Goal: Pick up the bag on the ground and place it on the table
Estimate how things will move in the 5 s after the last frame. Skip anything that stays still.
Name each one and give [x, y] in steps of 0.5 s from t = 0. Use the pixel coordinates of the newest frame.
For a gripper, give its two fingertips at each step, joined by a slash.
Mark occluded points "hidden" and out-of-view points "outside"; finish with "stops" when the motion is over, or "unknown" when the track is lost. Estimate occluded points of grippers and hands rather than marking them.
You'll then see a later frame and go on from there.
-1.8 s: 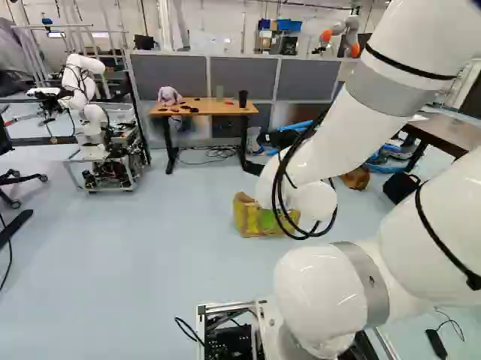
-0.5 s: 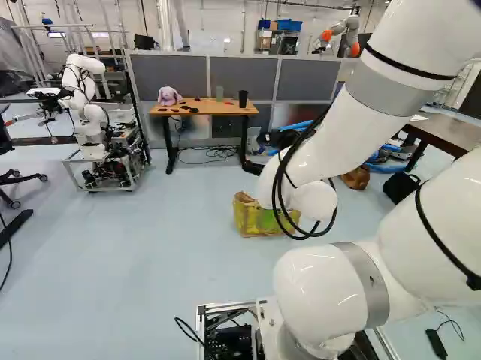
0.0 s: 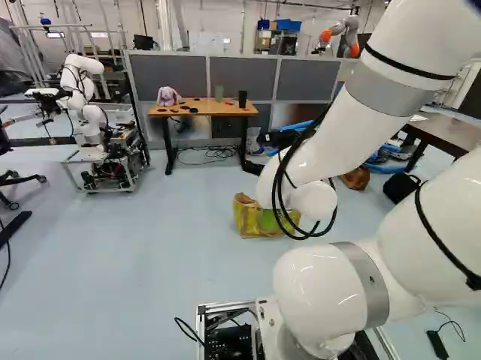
yellow and green tote bag: [266, 217] [268, 221] [269, 226] [265, 232] [262, 243] [259, 259] [258, 266] stops
robot's right gripper: [250, 163]/[282, 162] [250, 163]/[282, 162] [250, 163]/[282, 162] [250, 163]/[282, 162] [250, 163]/[282, 162] [250, 163]/[282, 162] [250, 163]/[282, 162] [248, 171]/[280, 170] [247, 183]/[277, 181] [248, 193]/[278, 192] [254, 208]/[284, 207]

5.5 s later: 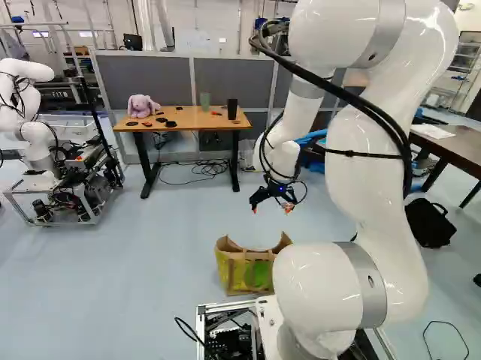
robot's right gripper: [256, 214]/[286, 214] [256, 219]/[284, 219] [255, 224]/[283, 224] [254, 227]/[282, 232] [254, 230]/[281, 240] [255, 233]/[278, 247] [256, 236]/[275, 254] [258, 239]/[270, 260] [260, 243]/[266, 264] [259, 247]/[265, 268] [259, 251]/[264, 272]

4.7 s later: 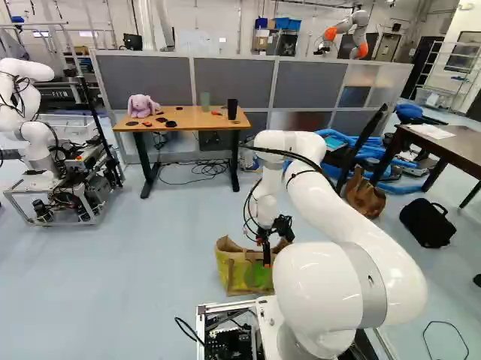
yellow and green tote bag: [258, 266] [258, 266] [257, 268] [256, 269] [256, 269] [258, 265] [259, 261] [261, 257] [262, 253] [263, 248] [264, 243]
robot's right gripper: [259, 249]/[265, 270] [259, 251]/[264, 273] [260, 262]/[261, 267] [261, 264]/[261, 265] [261, 260]/[262, 261] [262, 256]/[262, 257] [263, 252]/[263, 253] [264, 248]/[264, 249] [265, 244]/[265, 244] [265, 239]/[266, 240] [266, 234]/[267, 235]

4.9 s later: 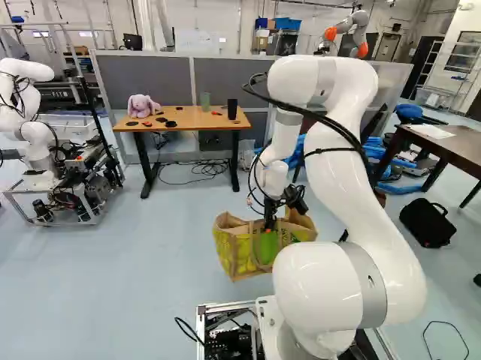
yellow and green tote bag: [264, 245] [265, 239] [266, 232] [266, 226] [266, 218] [266, 210] [267, 201] [267, 194] [268, 187] [267, 182] [268, 175]
robot's right gripper: [266, 235]/[266, 236] [267, 230]/[267, 231] [268, 225]/[268, 226] [268, 217]/[268, 218] [268, 208]/[268, 209] [268, 201]/[268, 202] [268, 193]/[268, 194] [269, 186]/[269, 187] [268, 180]/[269, 181] [268, 174]/[269, 174] [269, 167]/[269, 168]

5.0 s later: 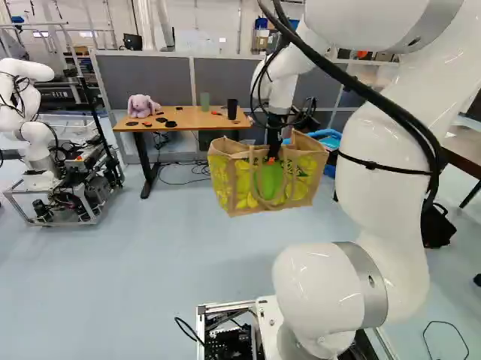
yellow and green tote bag: [268, 175] [268, 169] [269, 164] [271, 157] [268, 152] [269, 142] [269, 132] [269, 122] [269, 117] stops
robot's right gripper: [269, 167]/[269, 168] [269, 160]/[270, 161] [271, 154]/[271, 155] [272, 148]/[272, 148] [270, 144]/[270, 144] [270, 134]/[270, 135] [270, 125]/[271, 125] [270, 114]/[271, 114] [270, 109]/[270, 109] stops

